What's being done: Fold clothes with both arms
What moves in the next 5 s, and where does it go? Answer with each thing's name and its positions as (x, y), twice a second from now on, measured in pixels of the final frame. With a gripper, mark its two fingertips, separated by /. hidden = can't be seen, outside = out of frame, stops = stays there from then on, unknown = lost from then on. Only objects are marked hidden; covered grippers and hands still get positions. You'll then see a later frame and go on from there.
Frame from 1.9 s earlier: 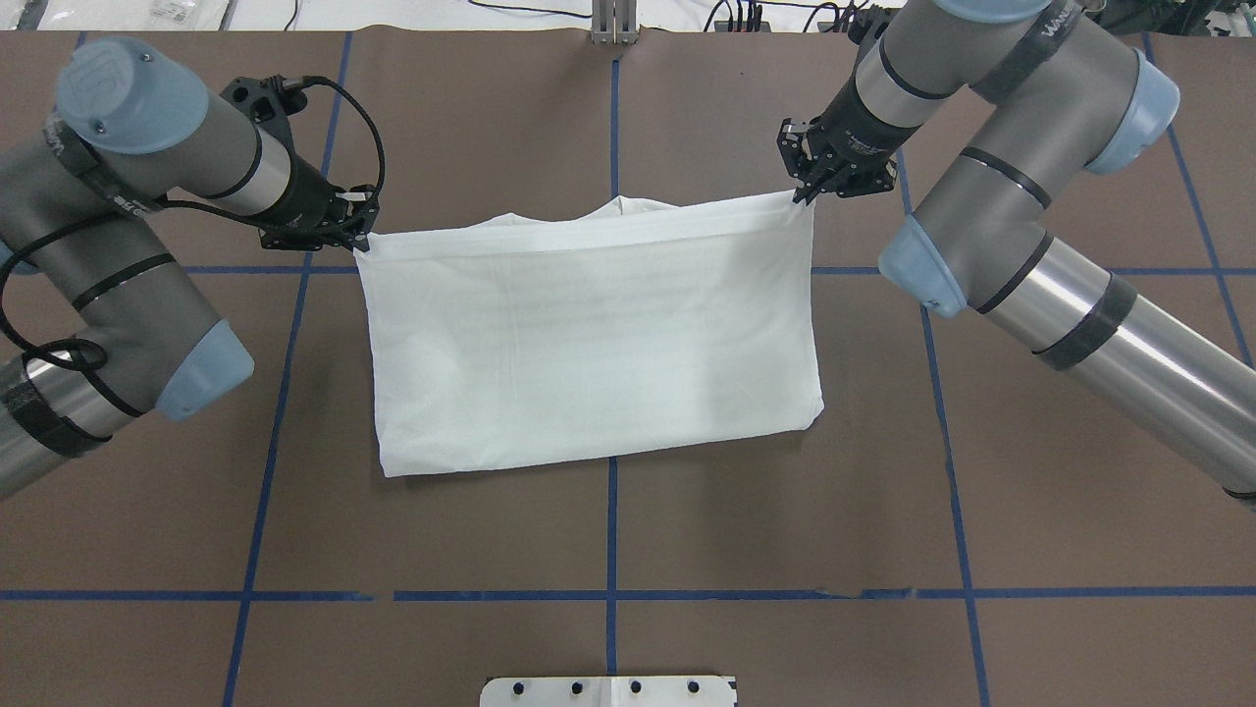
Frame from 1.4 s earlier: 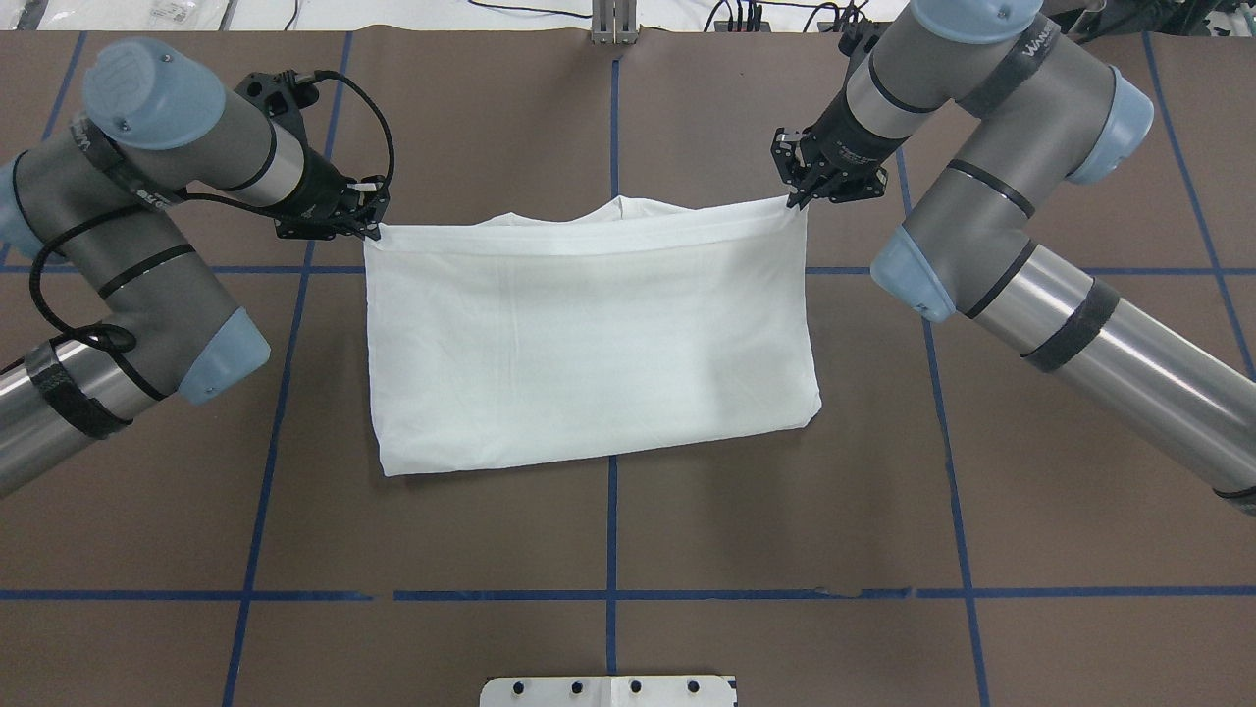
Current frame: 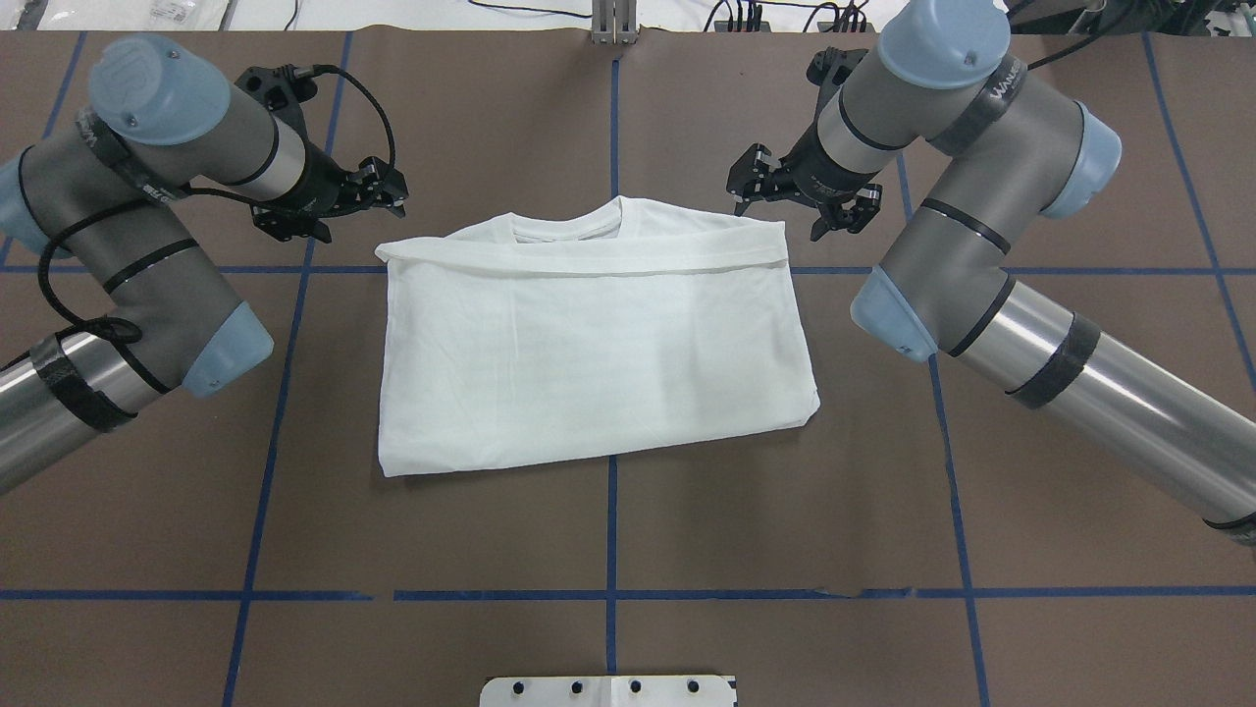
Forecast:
white t-shirt: (595, 338) (595, 338) (595, 338) (595, 338) (595, 338) (595, 338) (603, 340) (648, 356) (752, 406) (778, 448) (804, 490)
robot's left gripper: (333, 234)/(400, 211) (328, 221)/(397, 197) (325, 219)/(395, 195) (325, 220)/(395, 196) (326, 219)/(396, 195) (325, 218)/(396, 194) (326, 216)/(397, 192) (326, 213)/(396, 189) stops
robot's right gripper: (739, 216)/(809, 238) (733, 307)/(803, 323) (751, 353)/(821, 366) (768, 381)/(838, 394) (762, 404)/(832, 415) (769, 409)/(824, 417) (797, 410)/(801, 410) (873, 415)/(874, 415) (970, 510)/(972, 510) (999, 664)/(1001, 664) outside

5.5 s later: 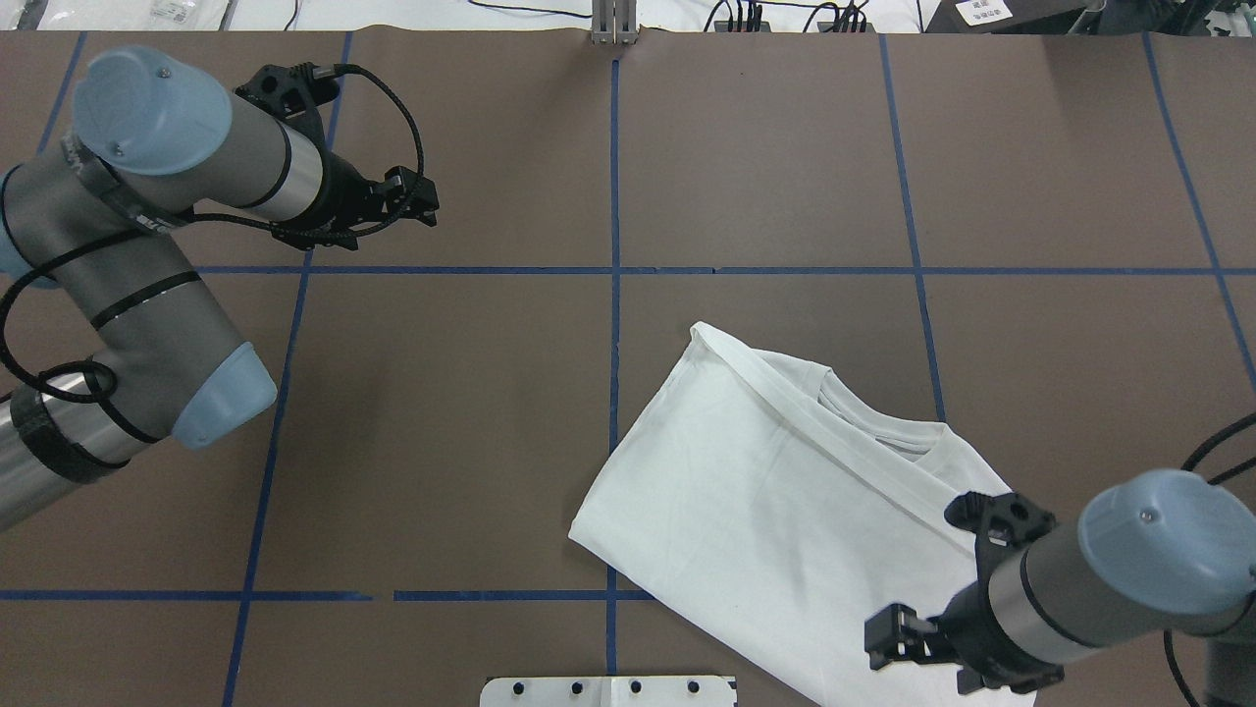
white t-shirt: (830, 532) (830, 532) (830, 532) (830, 532) (830, 532) (830, 532) (830, 532) (824, 528) (760, 484) (672, 421) (636, 368)
robot's left gripper: (361, 243)/(433, 221) (461, 396)/(531, 365) (533, 521)/(603, 486) (547, 537)/(610, 506) (565, 540)/(616, 515) (574, 536)/(612, 518) (589, 532)/(604, 524) (588, 513)/(591, 511) (538, 408)/(541, 406) (468, 287)/(472, 286) (489, 190)/(492, 189)
robot's right gripper: (880, 664)/(953, 685) (846, 400)/(924, 439) (884, 280)/(958, 319) (895, 253)/(969, 296) (900, 248)/(973, 292) (904, 243)/(977, 287) (907, 240)/(980, 285) (910, 236)/(983, 281) (912, 231)/(984, 275) stops

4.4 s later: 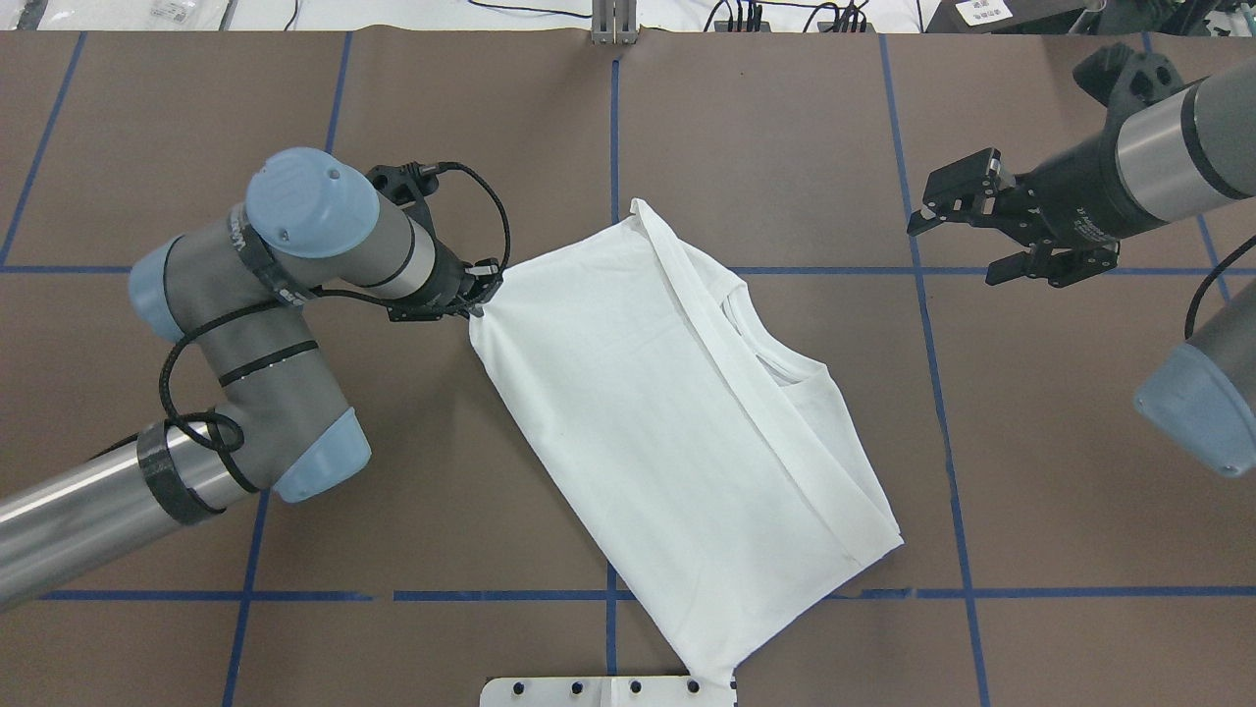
white t-shirt: (683, 434) (637, 376) (633, 345) stops
robot's left gripper: (477, 311)/(481, 310) (477, 207)/(480, 206) (527, 151)/(531, 150) (519, 142)/(536, 139) (460, 124)/(524, 113) (359, 167)/(424, 160) (259, 231)/(323, 228) (238, 250)/(302, 249) stops
robot's right gripper: (912, 229)/(984, 273) (912, 226)/(984, 271) (913, 228)/(985, 272) (906, 234)/(978, 275) (852, 249)/(928, 277) (769, 236)/(845, 247) (703, 217)/(774, 221) (678, 224)/(746, 222) (688, 238)/(753, 231) (693, 239)/(757, 230) (701, 230)/(766, 218)

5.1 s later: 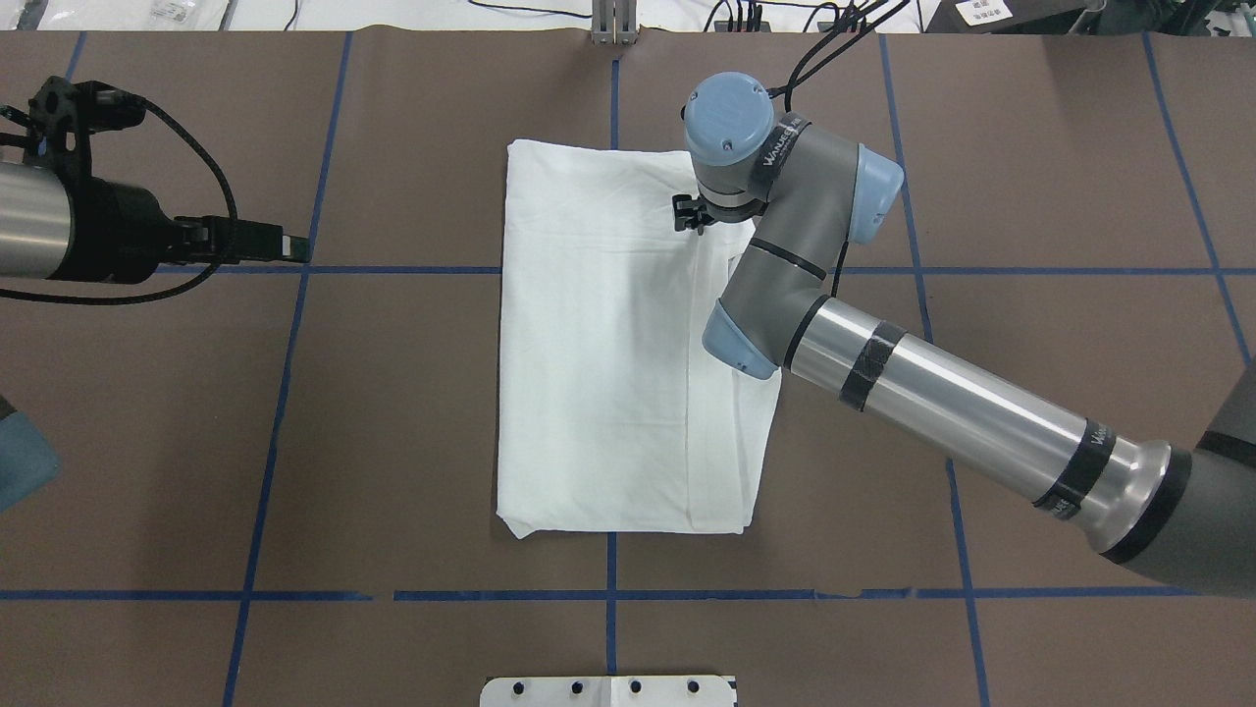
robot's right gripper: (703, 228)/(768, 216) (737, 230)/(801, 216) (799, 232)/(865, 215) (777, 207)/(844, 192) (723, 165)/(790, 153) (698, 152)/(762, 138) (704, 160)/(767, 145) (725, 162)/(787, 144) (777, 160)/(839, 137) (759, 144)/(823, 123) (711, 164)/(777, 148)

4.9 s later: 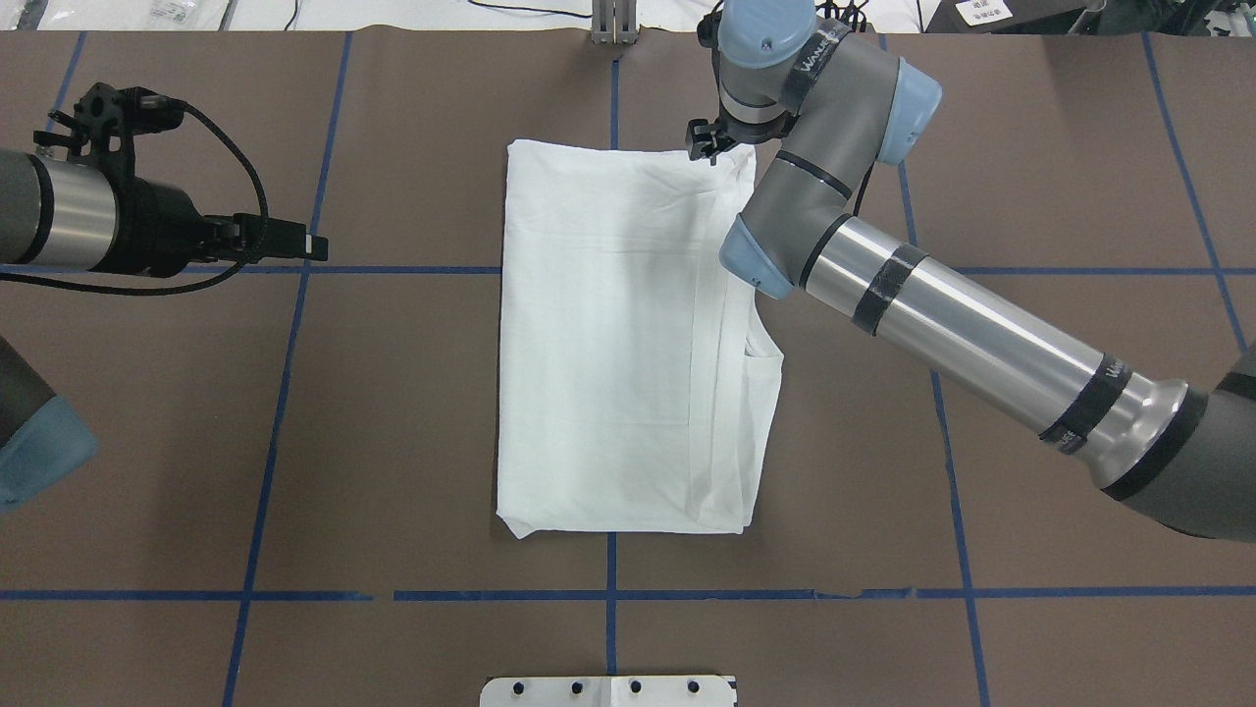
robot's right gripper: (715, 159)/(780, 143) (705, 205)/(770, 190) (705, 219)/(769, 203) (710, 226)/(774, 209) (708, 222)/(772, 205) (703, 214)/(767, 197) (703, 216)/(766, 199) (706, 220)/(769, 202) (717, 226)/(779, 207) (739, 226)/(803, 206) (770, 235)/(834, 213)

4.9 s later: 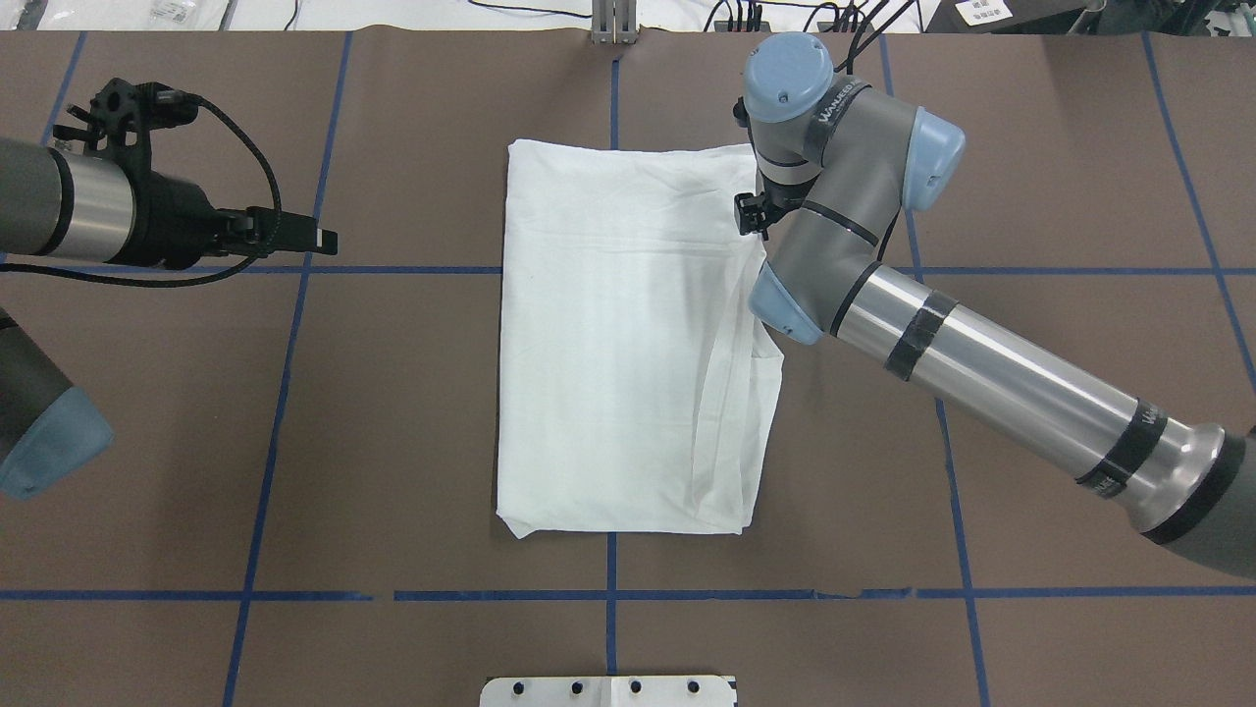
robot's left gripper: (271, 246)/(335, 244) (271, 247)/(335, 244) (271, 247)/(335, 245) (271, 247)/(335, 245) (271, 247)/(334, 245) (270, 249)/(333, 246) (269, 249)/(333, 247) (269, 250)/(333, 247) (273, 272)/(335, 264) (350, 383)/(413, 358) (485, 491)/(552, 458)
robot's right gripper: (767, 234)/(831, 213) (760, 222)/(826, 202) (725, 223)/(791, 203) (713, 258)/(777, 237) (720, 279)/(784, 258) (737, 296)/(802, 275) (763, 331)/(830, 309) (750, 334)/(818, 311) (757, 339)/(829, 316) (788, 368)/(866, 351) (811, 387)/(893, 378)

